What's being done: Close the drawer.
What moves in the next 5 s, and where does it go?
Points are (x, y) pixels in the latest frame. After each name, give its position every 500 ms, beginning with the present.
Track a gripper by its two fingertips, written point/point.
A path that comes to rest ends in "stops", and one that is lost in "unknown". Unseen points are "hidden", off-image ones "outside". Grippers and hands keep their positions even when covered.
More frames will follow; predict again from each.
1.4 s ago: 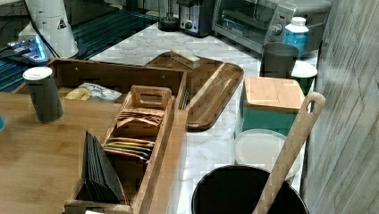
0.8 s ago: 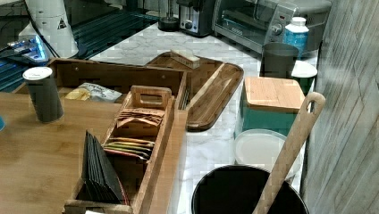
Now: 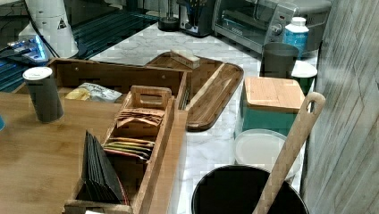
wooden drawer: (108, 92) (108, 92) (108, 92) (108, 92) (108, 92) (107, 93) (105, 97) (103, 101) (97, 111) (91, 123) (87, 130)
robot gripper: (194, 28)/(195, 26) (189, 34)/(191, 32) (184, 40)/(187, 38) (172, 48)/(175, 46) (155, 57)/(158, 56) (140, 66)/(143, 65) (132, 72)/(135, 71) (125, 79)/(128, 77) (122, 88)/(125, 87) (120, 99)/(123, 96) (118, 105)/(121, 103)

